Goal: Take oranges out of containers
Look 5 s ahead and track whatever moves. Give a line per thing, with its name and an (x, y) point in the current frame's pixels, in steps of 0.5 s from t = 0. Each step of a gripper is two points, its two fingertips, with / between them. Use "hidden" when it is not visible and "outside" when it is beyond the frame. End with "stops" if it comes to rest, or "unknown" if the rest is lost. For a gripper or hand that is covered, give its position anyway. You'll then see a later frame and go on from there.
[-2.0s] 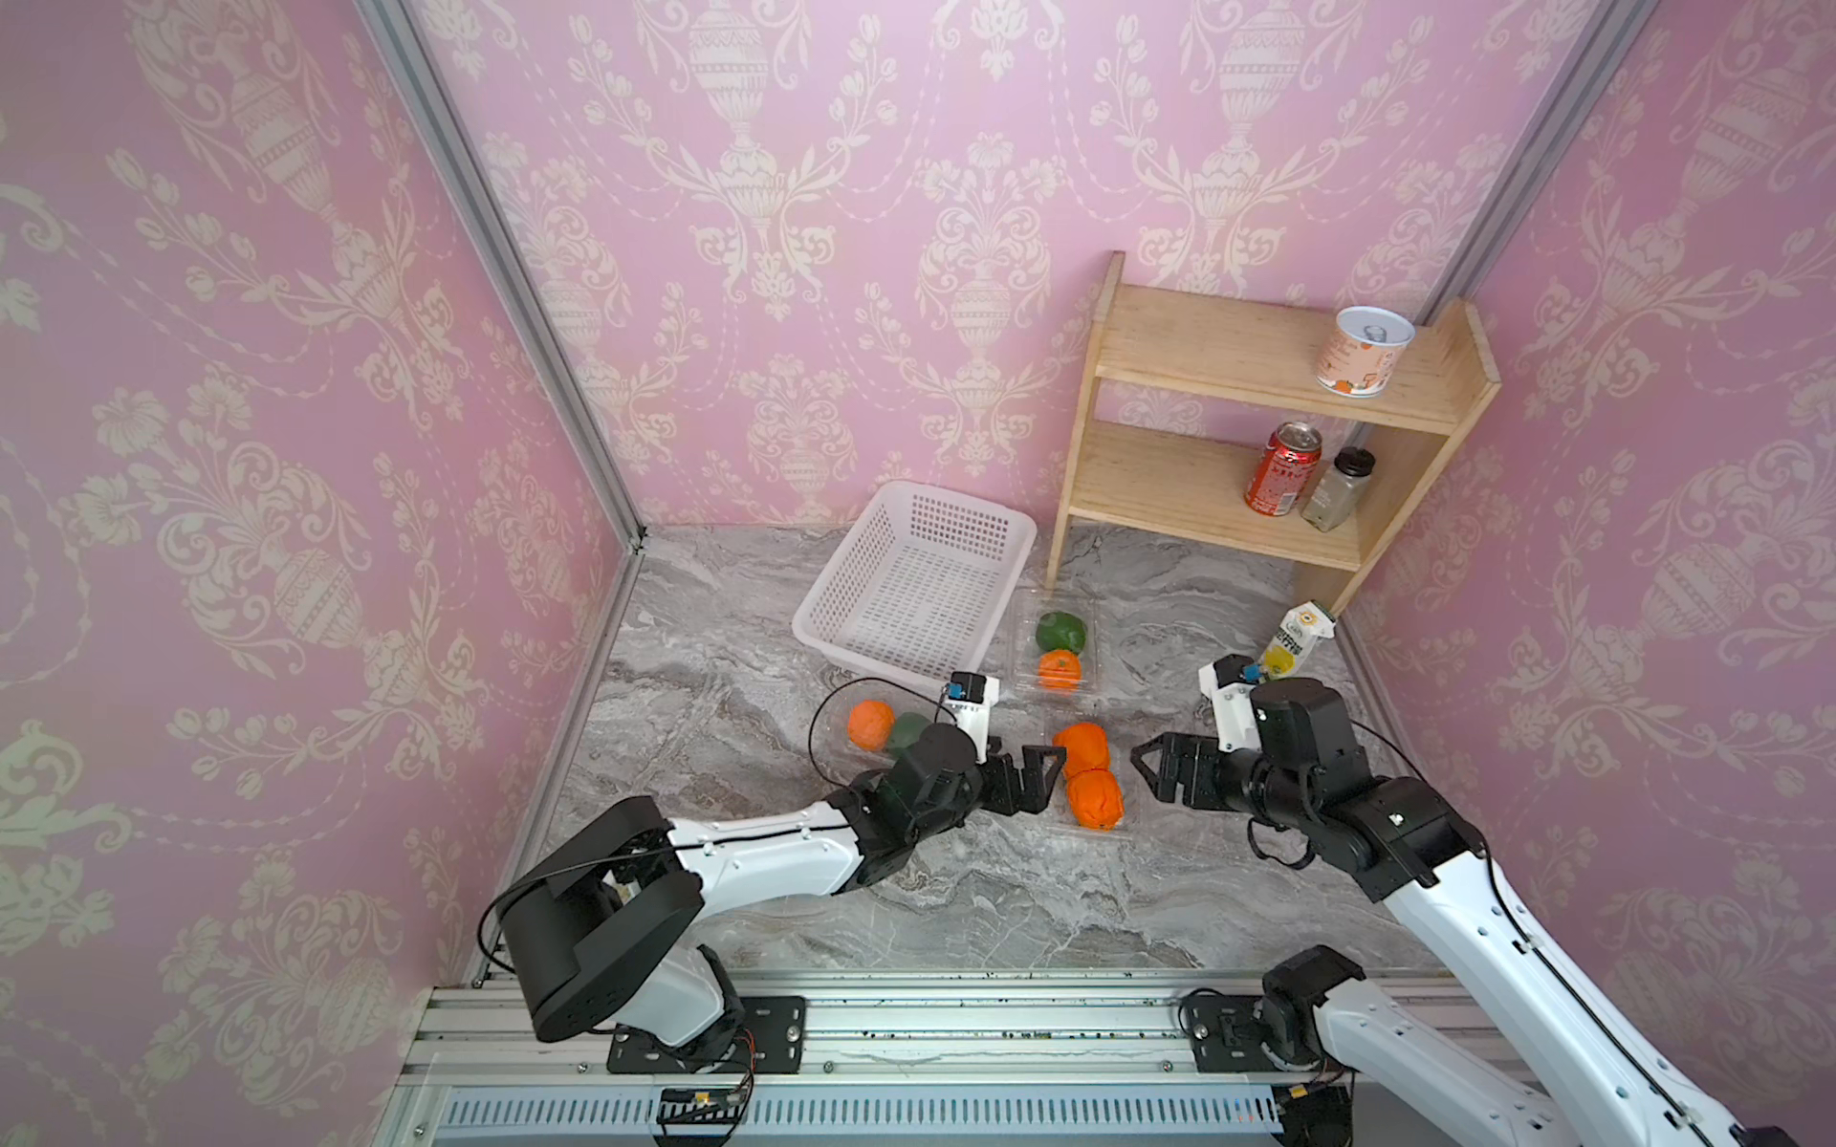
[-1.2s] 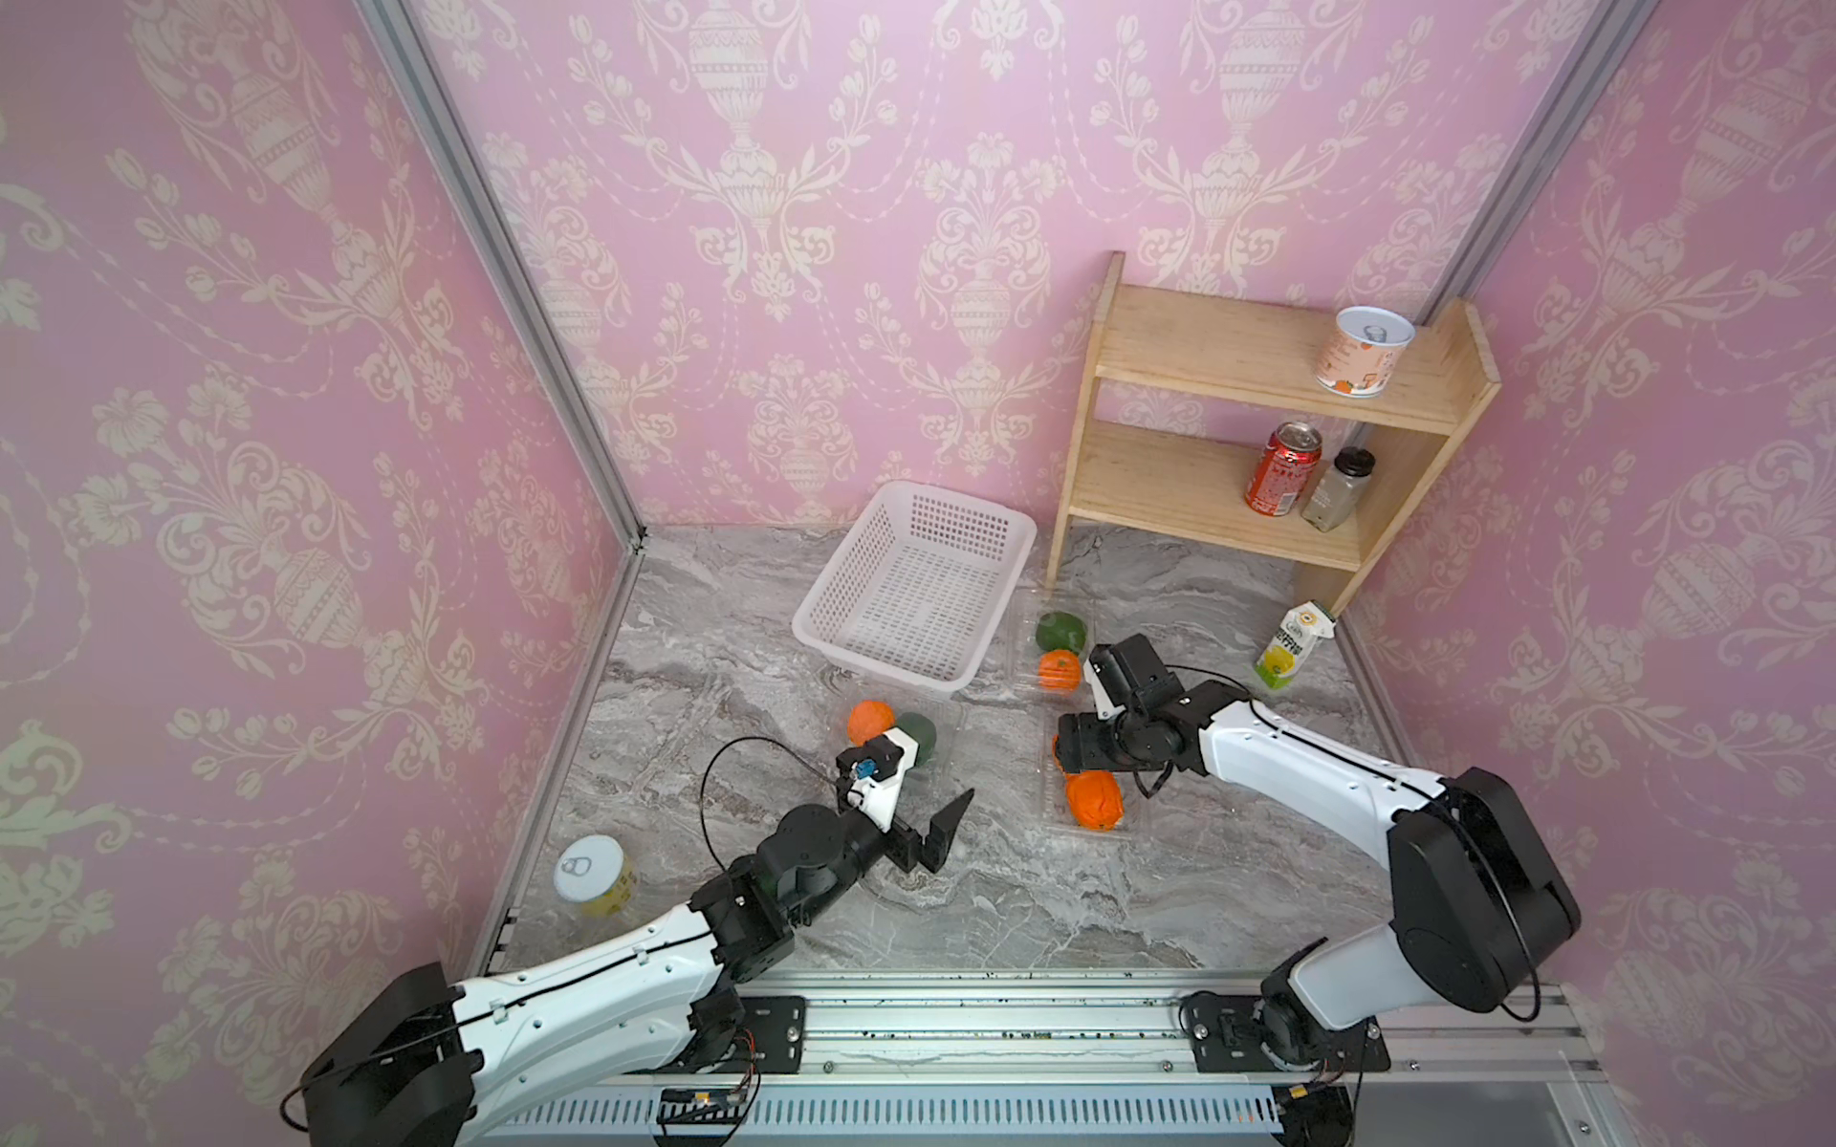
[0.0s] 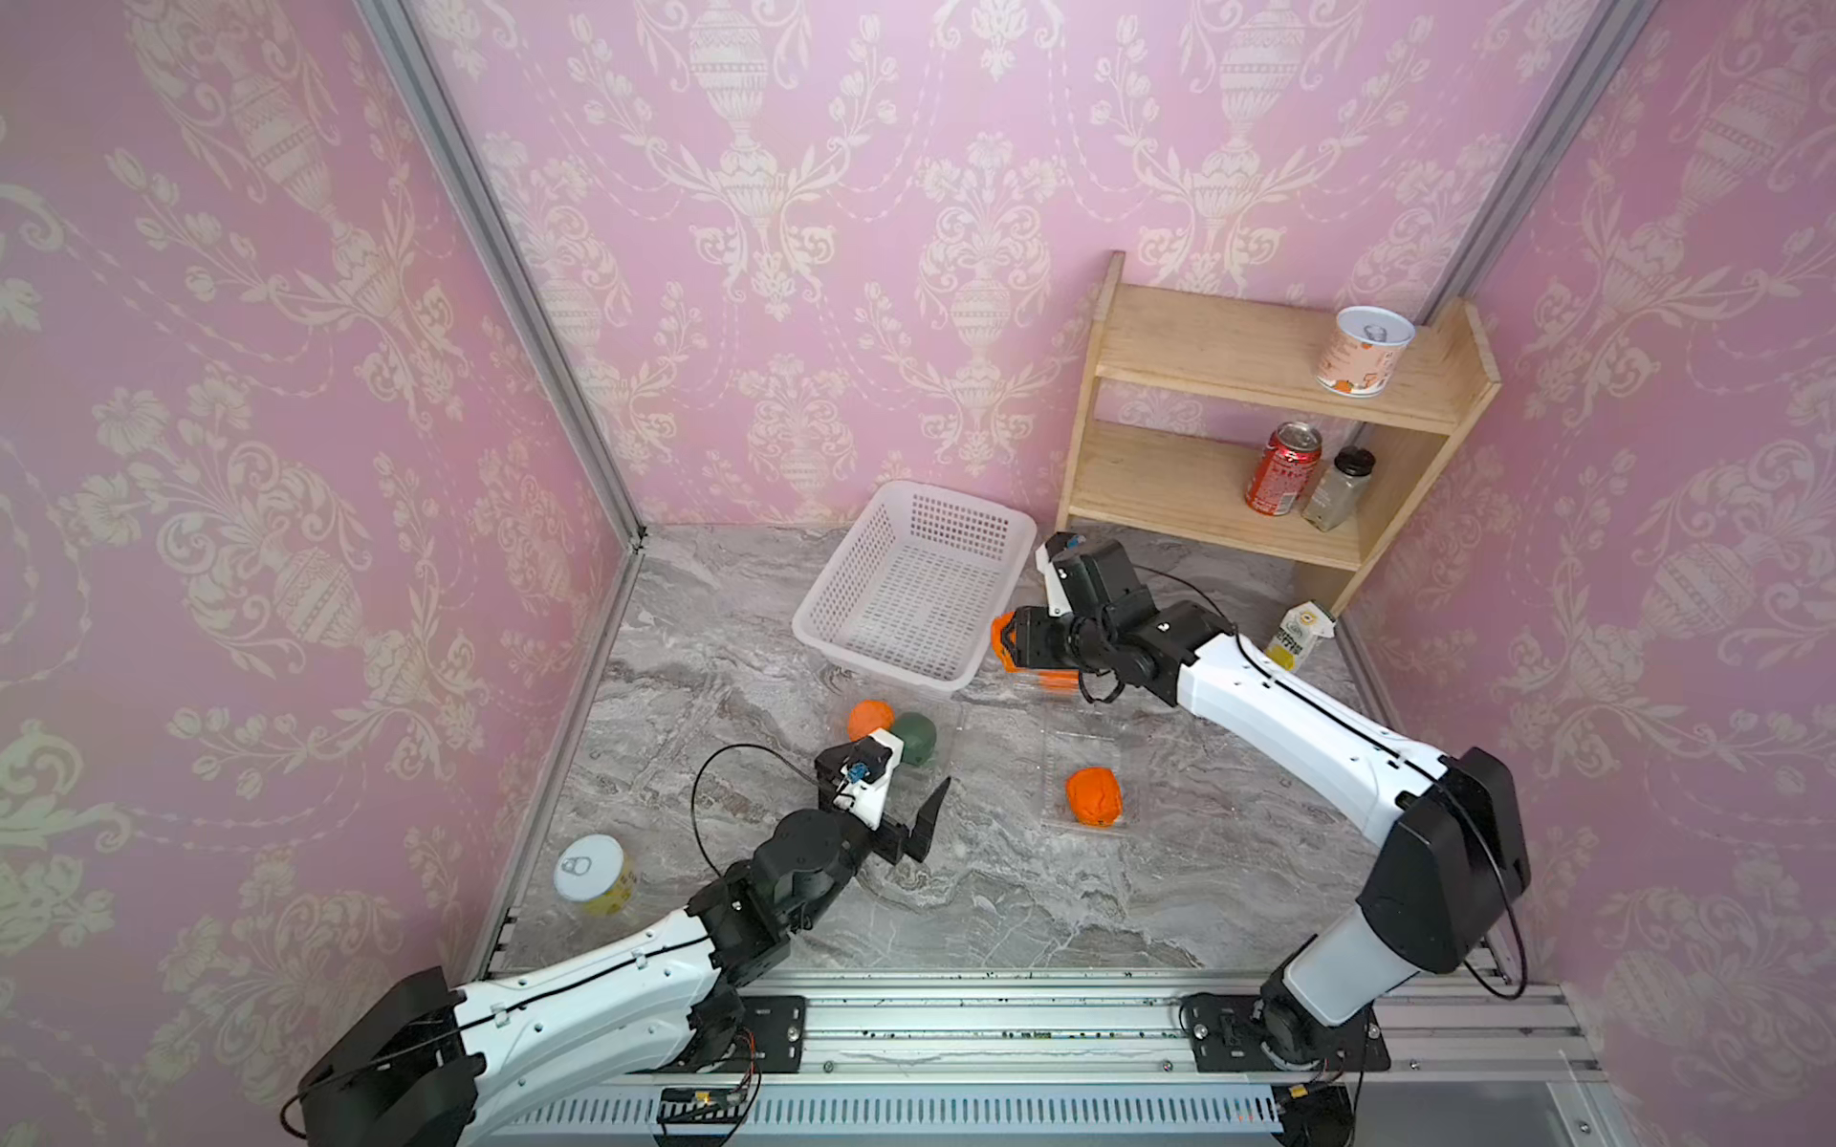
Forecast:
orange: (1015, 637) (943, 608) (900, 599) (888, 580) stops
orange: (1093, 797) (1093, 797) (1093, 797) (1093, 797) (1093, 797) (1093, 798) (1090, 800) (1090, 800) hidden (967, 626) (932, 635)
robot's left gripper: (878, 738)/(948, 780) (862, 733)/(933, 771) (864, 735)/(934, 773) (882, 743)/(948, 786) (901, 756)/(962, 804) (908, 755)/(968, 806) (909, 757)/(968, 807) (910, 758)/(969, 808) (905, 749)/(967, 798) stops
robot's right gripper: (1005, 636)/(1039, 636) (934, 603)/(977, 603) (949, 617)/(1003, 611) (1049, 740)/(1110, 734) (1068, 778)/(1128, 778) (1060, 777)/(1117, 777) (1061, 787)/(1116, 787) (1067, 786)/(1109, 786) (1049, 705)/(1093, 704) (940, 607)/(980, 603) (943, 616)/(998, 608)

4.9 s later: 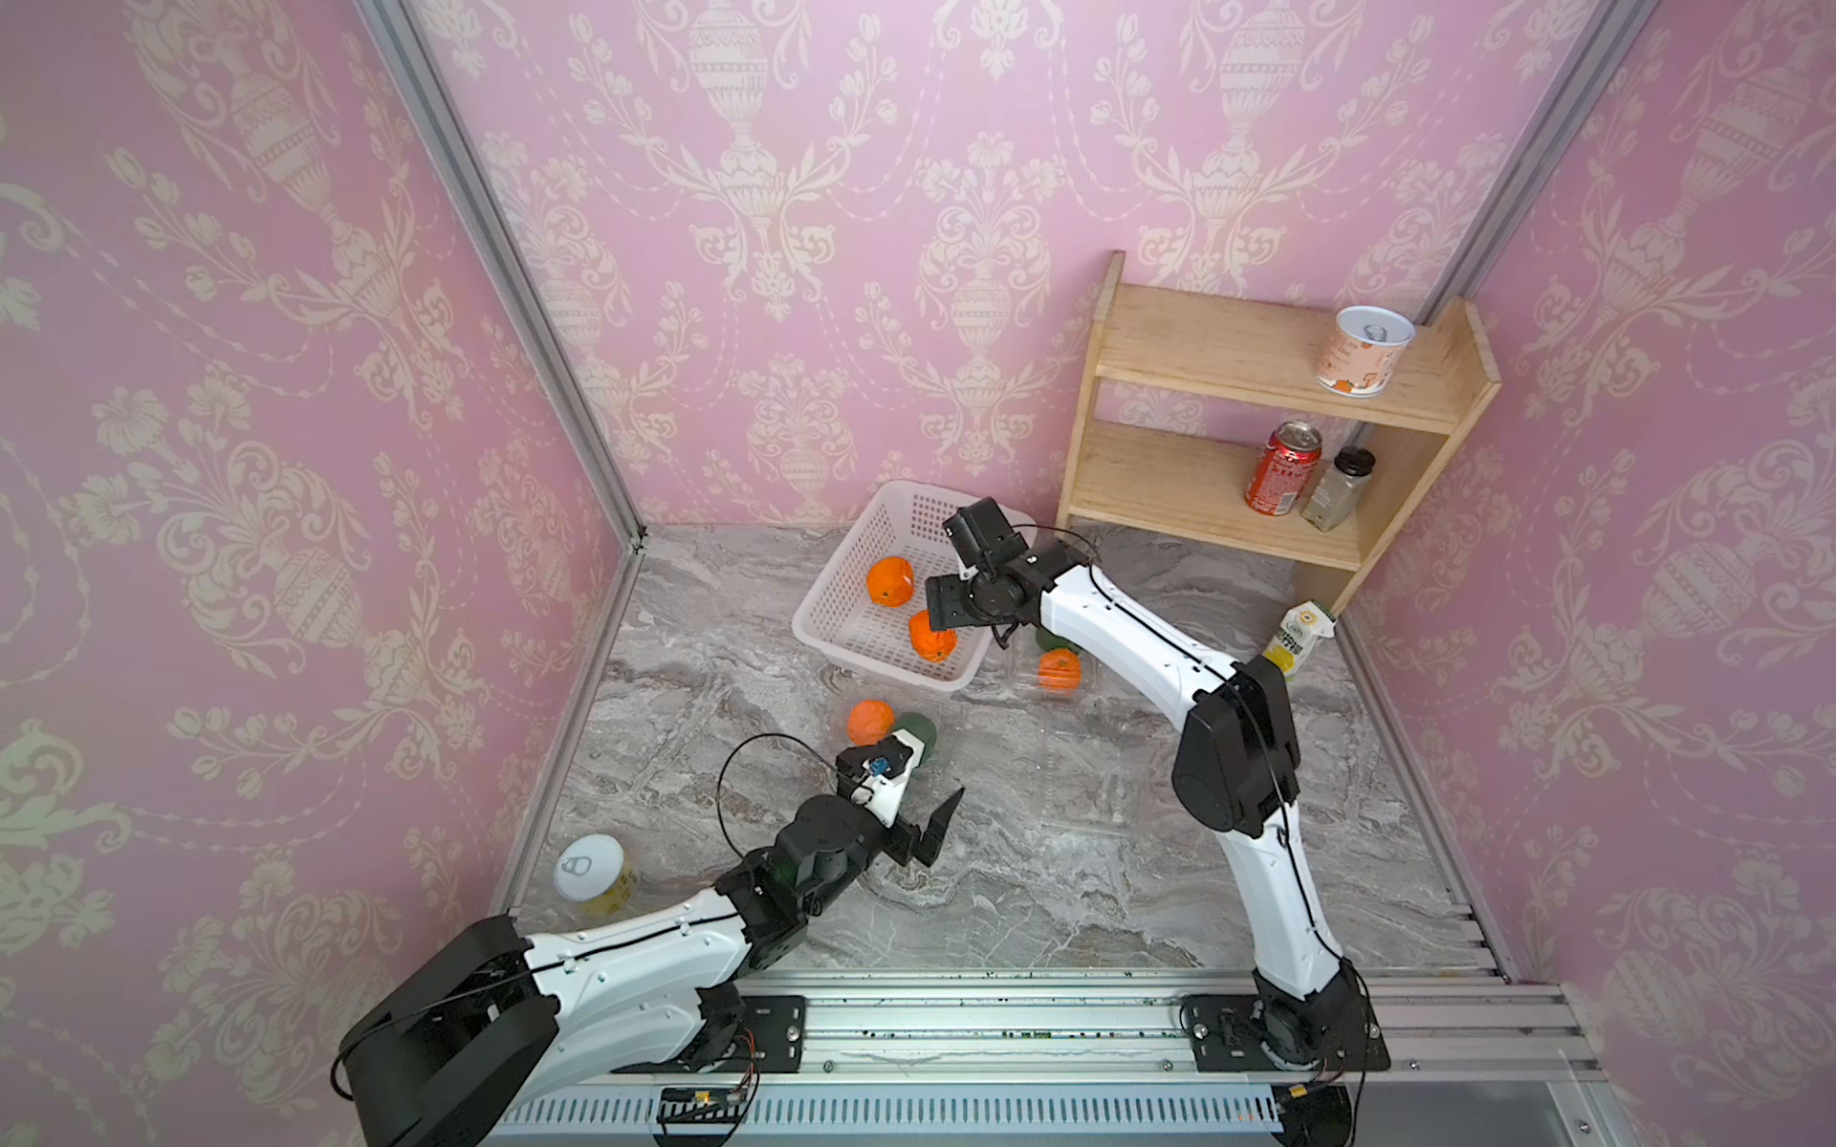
clear plastic clamshell: (1087, 774) (1087, 774) (1087, 774) (1087, 774) (1112, 760) (1154, 745) (1199, 743) stops
robot's left gripper: (898, 745)/(961, 791) (896, 746)/(960, 793) (897, 752)/(960, 798) (902, 752)/(964, 798) (903, 754)/(964, 800) (903, 754)/(964, 799) (906, 754)/(967, 799) (931, 754)/(988, 803) (975, 689)/(1039, 718) (1010, 669)/(1054, 682) (1003, 651)/(1044, 658)
robot's right gripper: (932, 609)/(986, 603) (1084, 684)/(1148, 685) (1124, 758)/(1174, 765) (1133, 772)/(1156, 776) (1150, 769)/(1156, 771) (1240, 765)/(1249, 769) (1233, 750)/(1283, 772) (1219, 722)/(1280, 747) (1147, 666)/(1193, 685) (1116, 651)/(1154, 668) (1099, 624)/(1129, 640)

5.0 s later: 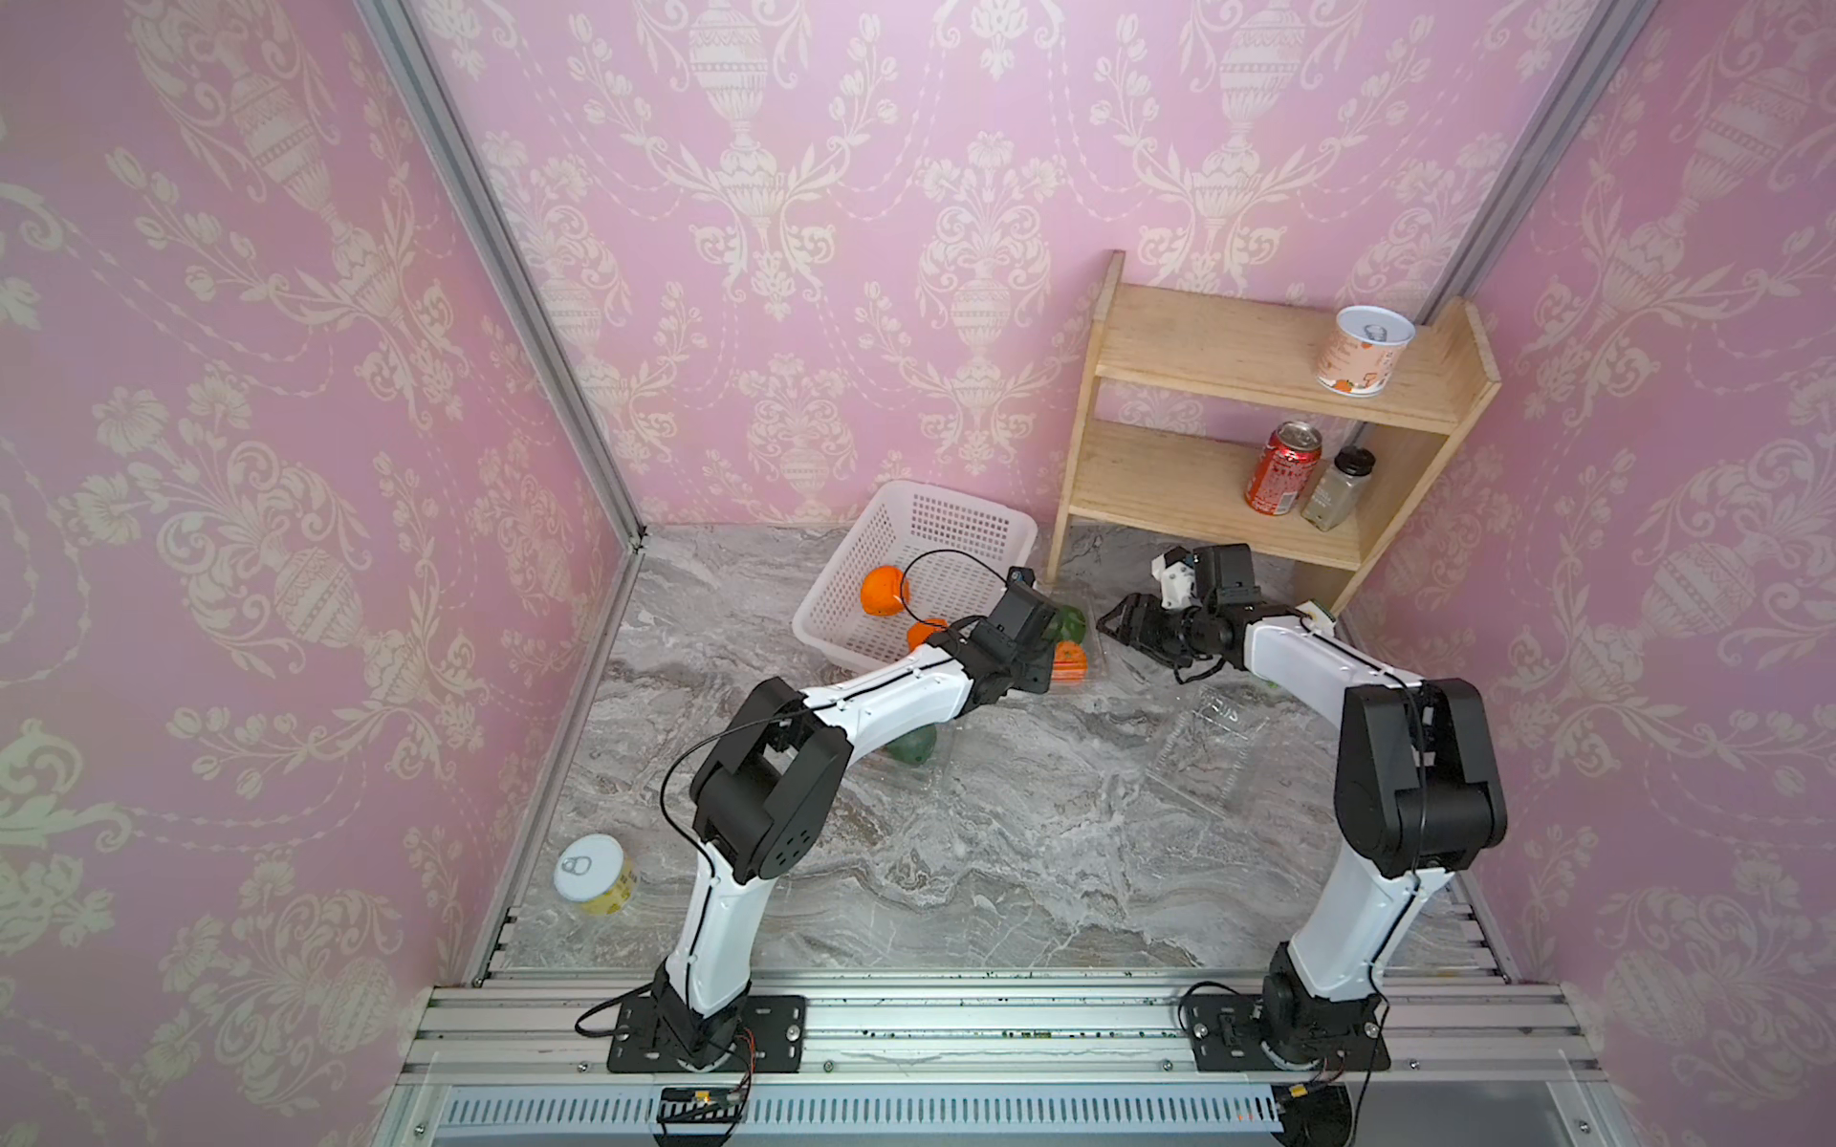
clear plastic clamshell: (1064, 645) (1064, 645) (1064, 645) (1062, 646) (1064, 648) (1074, 677) (1085, 719) (1087, 748) stops
small orange: (1064, 662) (1064, 662) (1064, 662) (1062, 663) (1064, 668) (1073, 697) (1088, 739) (1092, 771) stops
green fruit: (1061, 625) (1061, 625) (1061, 625) (1059, 625) (1061, 628) (1073, 656) (1083, 695) (1087, 723) stops
robot's left gripper: (1003, 651)/(1044, 658) (1001, 648)/(1045, 655) (1001, 645)/(1038, 651) (1012, 646)/(1039, 650) (1013, 650)/(1037, 654) (1022, 673)/(1045, 676) (1037, 733)/(1060, 740) (1017, 745)/(1076, 767) (978, 732)/(1012, 742) (956, 726)/(987, 733) (942, 714)/(980, 723)
robot's right gripper: (1099, 624)/(1129, 640) (1091, 623)/(1116, 636) (1081, 622)/(1102, 631) (1081, 631)/(1099, 638) (1083, 642)/(1100, 648) (1093, 674)/(1110, 680) (1110, 718)/(1128, 724) (1111, 751)/(1145, 760) (1122, 746)/(1161, 756) stops

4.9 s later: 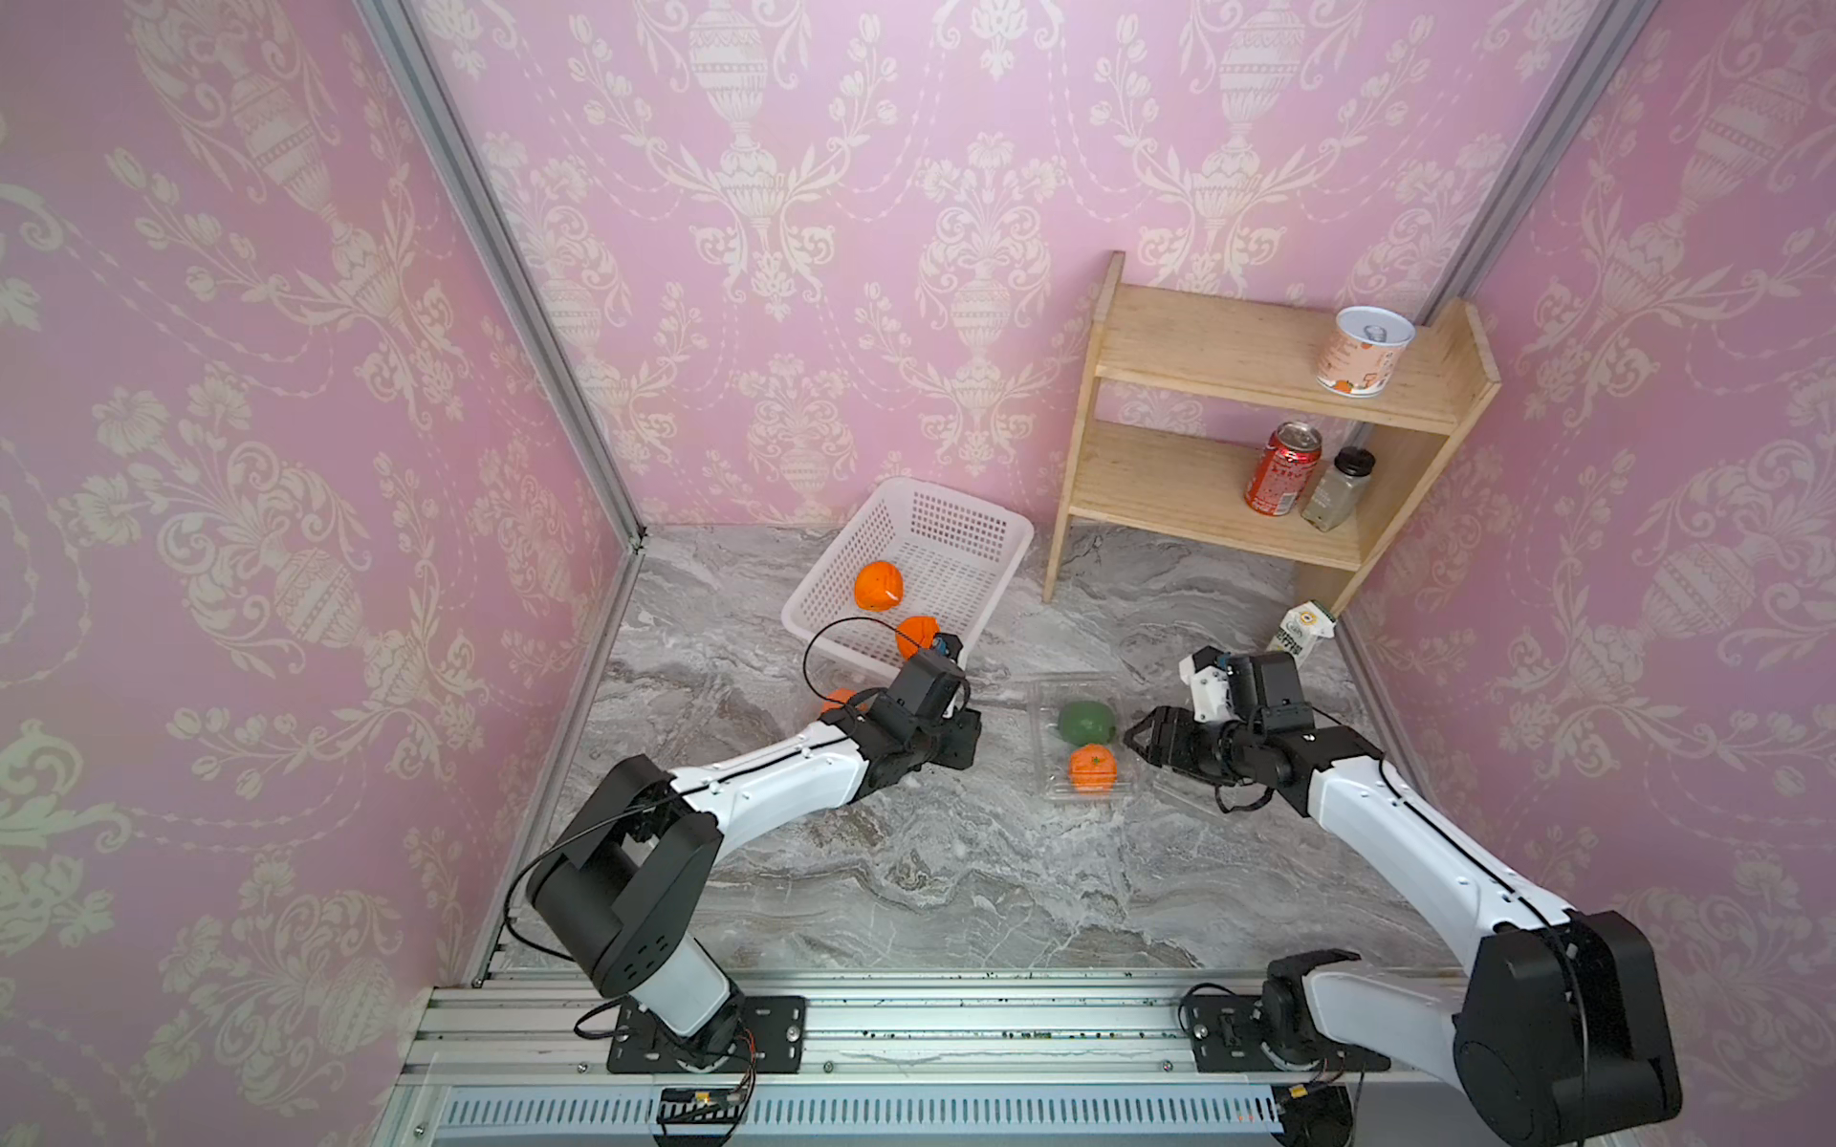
clear plastic clamshell: (1087, 746) (1085, 745) (1073, 740) (1072, 740) (1070, 740) (1061, 733) (1036, 729) stops
small orange: (1090, 768) (1086, 767) (1064, 760) (1063, 760) (1062, 760) (1052, 753) (1028, 749) stops
green fruit: (1087, 723) (1086, 722) (1078, 717) (1077, 718) (1076, 719) (1066, 713) (1042, 709) stops
robot's left gripper: (942, 721)/(979, 730) (929, 722)/(984, 733) (926, 724)/(985, 733) (961, 702)/(1021, 716) (998, 685)/(1056, 702) stops
robot's right gripper: (1126, 738)/(1160, 750) (1101, 759)/(1134, 768) (1065, 764)/(1097, 770) (1105, 761)/(1138, 773) (1107, 750)/(1135, 766) (1078, 718)/(1100, 731) (1049, 708)/(1074, 723) (1094, 724)/(1105, 733) (1101, 739)/(1113, 750) (1087, 722)/(1102, 735) (1079, 710)/(1092, 722)

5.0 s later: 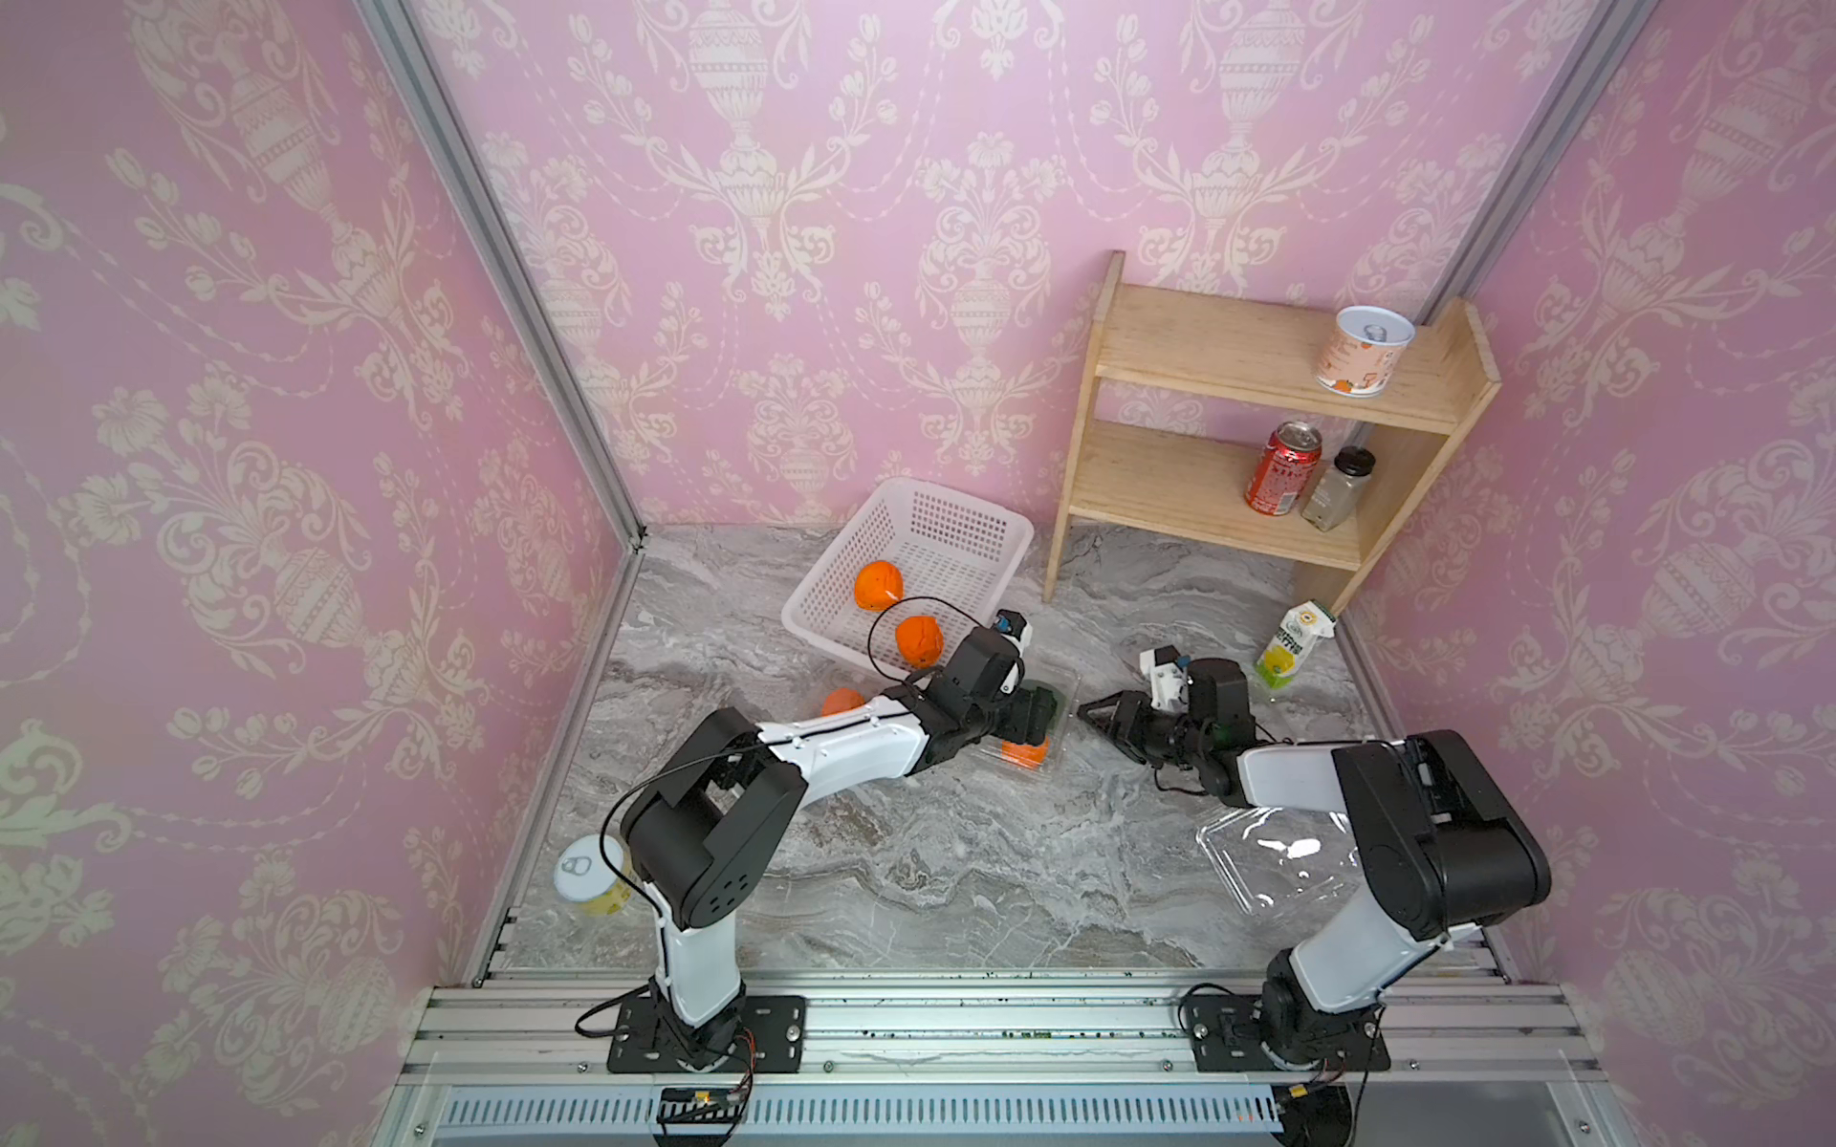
robot's left gripper: (1002, 692)/(1053, 707) (1002, 693)/(1053, 708) (1002, 691)/(1052, 705) (1000, 689)/(1051, 703) (1004, 683)/(1055, 697) (1002, 684)/(1054, 705) (1038, 690)/(1077, 705) (1046, 695)/(1081, 709) stops
robot's right gripper: (1079, 710)/(1092, 722) (1075, 706)/(1087, 717) (1065, 703)/(1077, 714) (1062, 699)/(1066, 702) (1062, 699)/(1062, 700) (1073, 703)/(1074, 703) (1078, 697)/(1079, 697) (1077, 704)/(1078, 704) stops

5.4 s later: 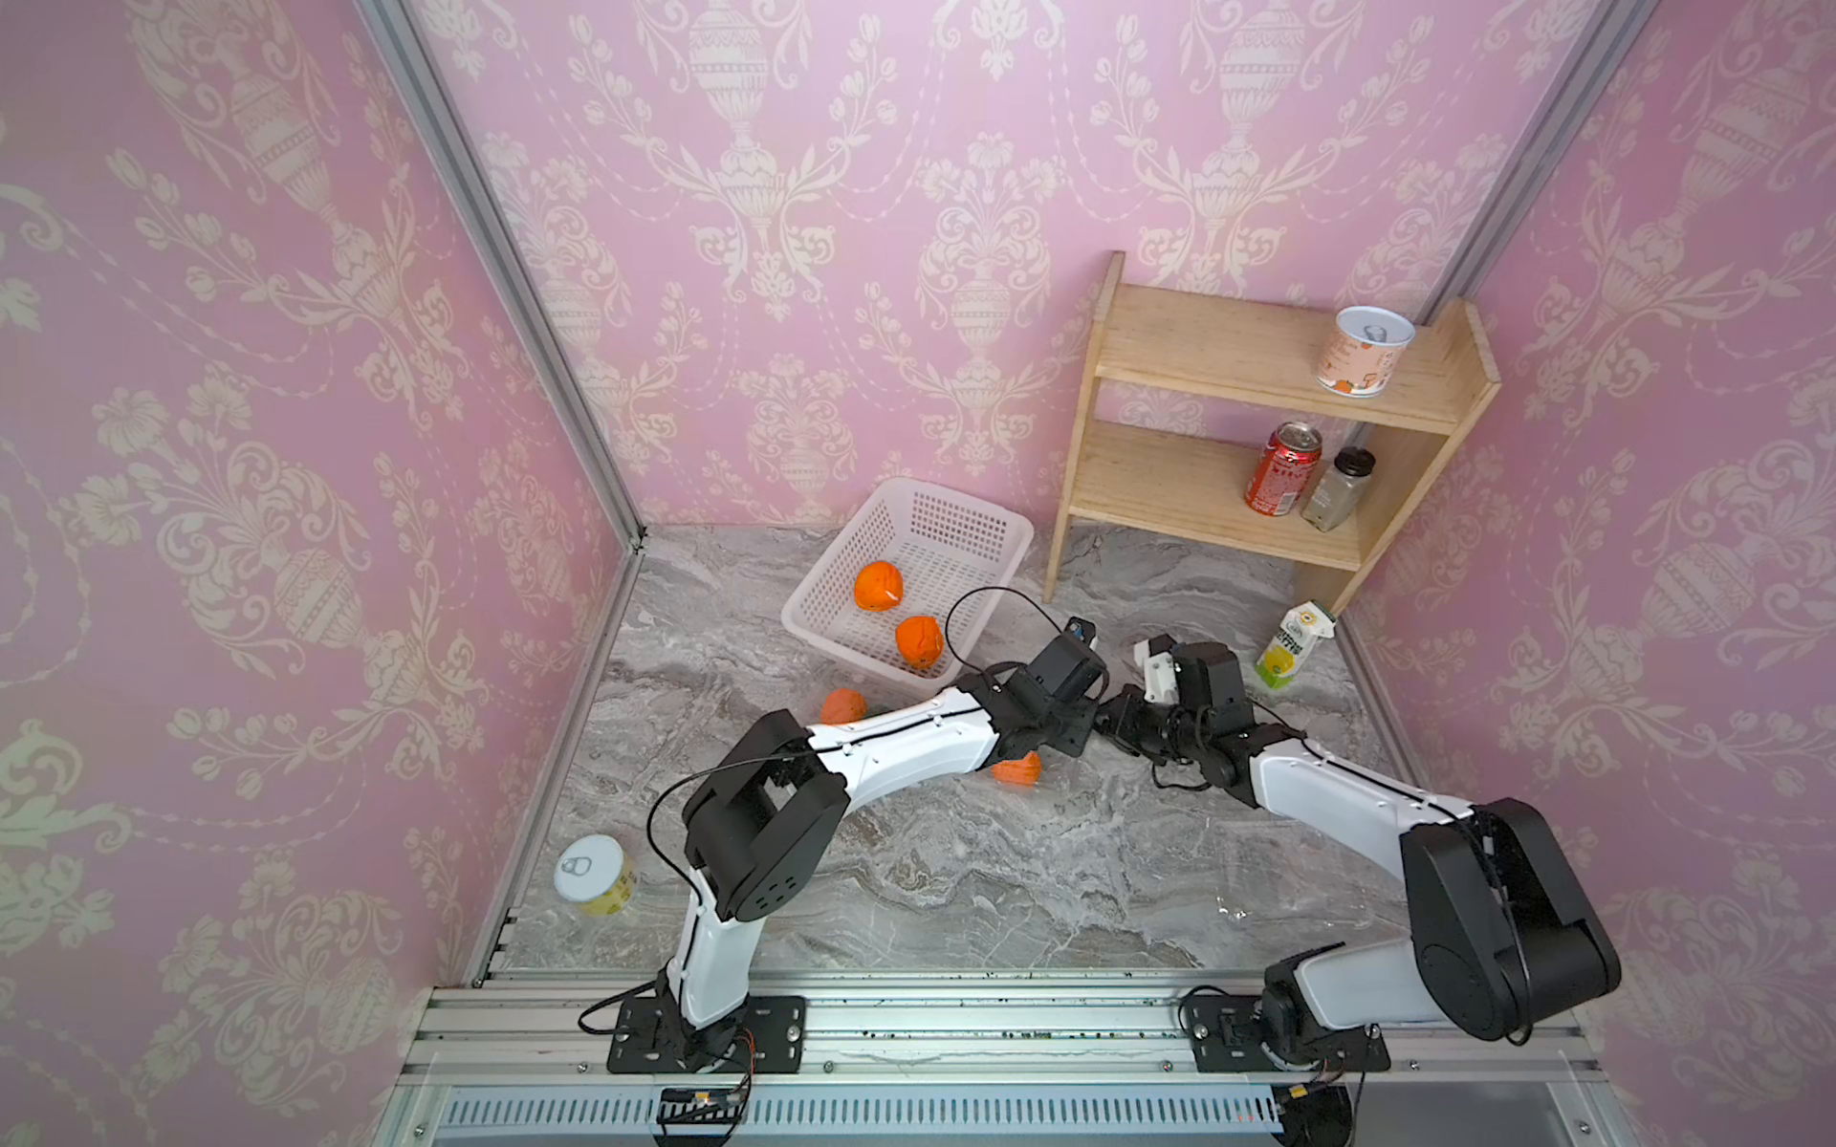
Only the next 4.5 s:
clear plastic clamshell: (1024, 740) (1030, 740) (1030, 740) (1030, 740) (1030, 740) (1027, 740) (1023, 736) (1032, 737) (1054, 735) (1076, 728)
small orange: (1015, 763) (1024, 763) (1024, 763) (1021, 763) (1021, 766) (1018, 763) (1015, 757) (1023, 757) (1047, 757) (1067, 746)
robot's left gripper: (1053, 704)/(1085, 718) (1045, 716)/(1089, 735) (1049, 715)/(1096, 735) (1073, 712)/(1091, 720) (1083, 713)/(1085, 714) (1081, 713)/(1083, 714) (1074, 700)/(1076, 701) (1049, 673)/(1051, 674) (1011, 648)/(1012, 648) (958, 645)/(1014, 666)
robot's right gripper: (1083, 714)/(1084, 714) (1089, 710)/(1089, 711) (1088, 711)/(1088, 711) (1091, 713)/(1091, 713) (1092, 718)/(1092, 718) (1094, 723)/(1094, 723) (1094, 715)/(1094, 715) (1102, 721)/(1102, 721) (1116, 725)/(1116, 725) (1132, 704)/(1159, 721)

